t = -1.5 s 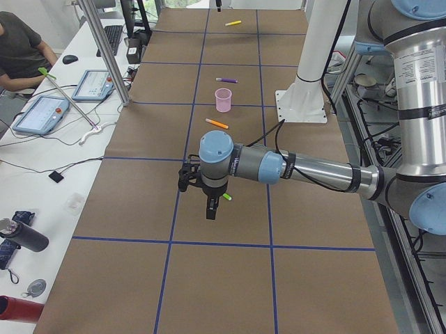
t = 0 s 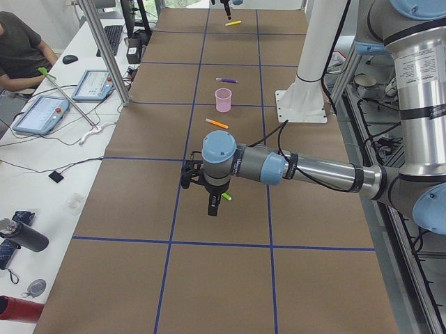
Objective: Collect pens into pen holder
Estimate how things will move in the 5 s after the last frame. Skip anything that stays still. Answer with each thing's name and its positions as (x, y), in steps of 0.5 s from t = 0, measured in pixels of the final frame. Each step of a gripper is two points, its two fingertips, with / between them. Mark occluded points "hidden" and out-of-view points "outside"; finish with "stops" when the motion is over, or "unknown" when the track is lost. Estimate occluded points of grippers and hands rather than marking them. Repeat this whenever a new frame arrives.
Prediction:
yellow pen: (233, 23) (233, 23) (233, 23) (233, 23) (233, 23) (233, 23) (234, 23) (234, 23) (233, 23) (225, 22) (213, 24)
robot's left gripper: (214, 212)/(218, 189) (213, 210)/(218, 187) (213, 209)/(218, 186) (213, 209)/(218, 186) (213, 209)/(218, 187) (213, 210)/(218, 187) (213, 210)/(218, 187) (213, 210)/(218, 187) (213, 209)/(218, 186) (212, 207)/(217, 184) (209, 202)/(215, 179)
robot's right gripper: (231, 20)/(229, 14) (231, 22)/(229, 16) (233, 24)/(231, 19) (233, 25)/(231, 20) (234, 25)/(231, 21) (234, 26)/(231, 22) (234, 26)/(232, 23) (234, 26)/(232, 23) (233, 26)/(233, 25) (223, 24)/(223, 23) (212, 24)/(212, 23)

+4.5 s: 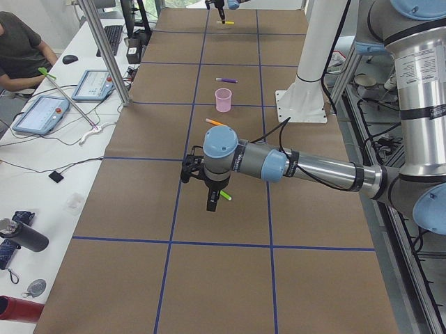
yellow pen: (226, 22) (214, 24) (207, 35) (206, 49) (210, 63) (213, 78) (219, 91) (221, 96) (222, 99) hidden hidden
robot's left gripper: (212, 207)/(217, 185) (209, 203)/(215, 180) (206, 189)/(215, 168) (204, 178)/(212, 158) (199, 175)/(208, 156) (196, 175)/(205, 157) (196, 175)/(205, 156) (194, 168)/(203, 150) (198, 148)/(205, 132) (204, 138)/(211, 125) (205, 128)/(213, 118)
robot's right gripper: (224, 24)/(224, 23) (212, 23)/(212, 22) (205, 31)/(206, 31) (201, 52)/(202, 51) (204, 63)/(205, 63) (211, 75)/(212, 74) (215, 80)/(217, 79) (216, 82)/(219, 80) (213, 71)/(215, 68) (214, 62)/(216, 59) (212, 56)/(214, 53)

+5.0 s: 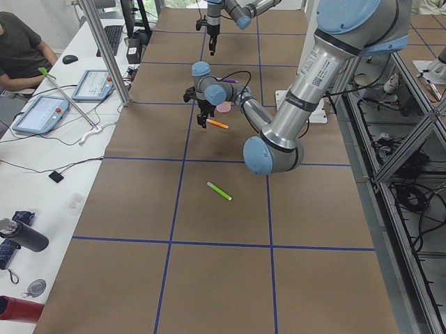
orange pen: (217, 124) (217, 124) (217, 124) (217, 124) (217, 124) (217, 123) (213, 104) (208, 84) (210, 83) (213, 85) (218, 92)
robot's left gripper: (205, 128)/(213, 118) (209, 128)/(217, 119) (215, 128)/(221, 119) (216, 127)/(221, 120) (216, 127)/(220, 122) (217, 126)/(219, 123) (213, 106)/(214, 104) (208, 87)/(209, 85) (209, 83)/(210, 82) (212, 87)/(214, 85) (217, 91)/(218, 89)

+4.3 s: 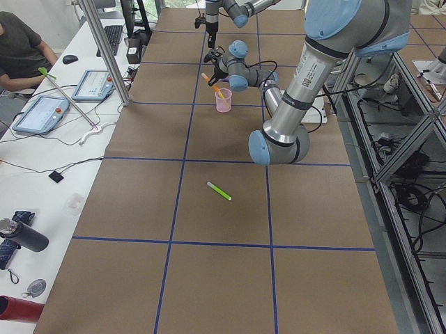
orange pen: (211, 83) (216, 90) (221, 97) stops
purple pen: (226, 80) (226, 80) (226, 80) hidden hidden hidden hidden hidden hidden hidden (214, 72)
robot's left gripper: (210, 85)/(212, 84) (216, 90)/(217, 88) (217, 94)/(220, 90) (217, 106)/(225, 94) (209, 114)/(216, 102) (206, 113)/(213, 100) (206, 112)/(213, 99) (206, 111)/(213, 99) (205, 114)/(212, 101) (202, 138)/(214, 128) (206, 161)/(219, 151)
robot's right gripper: (212, 53)/(213, 50) (212, 53)/(213, 50) (217, 61)/(218, 57) (222, 71)/(224, 66) (220, 77)/(222, 71) (221, 81)/(223, 76) (223, 82)/(225, 78) (224, 82)/(226, 79) (224, 81)/(225, 80) (218, 76)/(219, 75) (211, 73)/(212, 72)

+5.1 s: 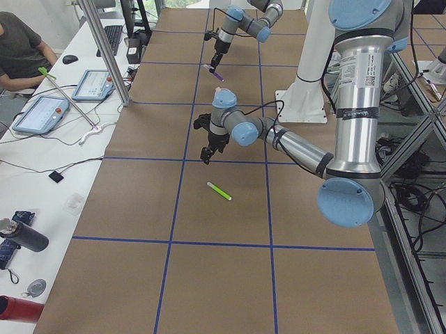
purple pen: (214, 72) (217, 76) (219, 79) (222, 82) (223, 90) (224, 97) stops
green pen: (220, 191) (220, 191) (220, 191) (220, 191) (220, 191) (220, 191) (220, 191) (220, 191) (220, 189) (220, 181) (220, 173)
robot's left gripper: (207, 163)/(220, 153) (207, 166)/(220, 155) (206, 167)/(219, 157) (205, 169)/(218, 159) (205, 171)/(218, 161) (206, 180)/(219, 170) (206, 184)/(220, 174) (208, 191)/(220, 183) (209, 193)/(220, 185) (214, 192)/(219, 188) (216, 190)/(219, 188)
robot's right gripper: (211, 73)/(212, 72) (215, 77)/(216, 77) (220, 82)/(221, 81) (218, 81)/(219, 81) (217, 84)/(218, 83) (217, 82)/(220, 79) (214, 64)/(219, 61) (213, 46)/(217, 42) (215, 33)/(217, 28) (214, 26)/(215, 21) (214, 22)/(215, 17)

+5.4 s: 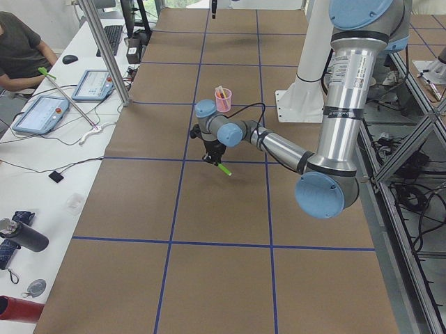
green pen: (220, 166) (219, 135) (219, 104) (218, 82) (217, 83) hidden hidden hidden (221, 98) stops
robot's left gripper: (217, 165)/(219, 163) (206, 119)/(208, 117) (213, 91)/(215, 89) (215, 82)/(217, 80) (214, 84)/(216, 82) (211, 91)/(219, 82) (207, 130)/(214, 116) (199, 174)/(207, 157) (201, 209)/(206, 188) (204, 217)/(206, 194) (210, 222)/(211, 199)
robot's right gripper: (214, 19)/(215, 14) (215, 13)/(215, 8) (215, 8)/(215, 3) (216, 8)/(216, 3) (216, 8)/(216, 3) (216, 8)/(216, 3) (217, 9)/(217, 4) (217, 9)/(217, 4) (218, 9)/(218, 4) (221, 10)/(221, 5) (221, 10)/(222, 5)

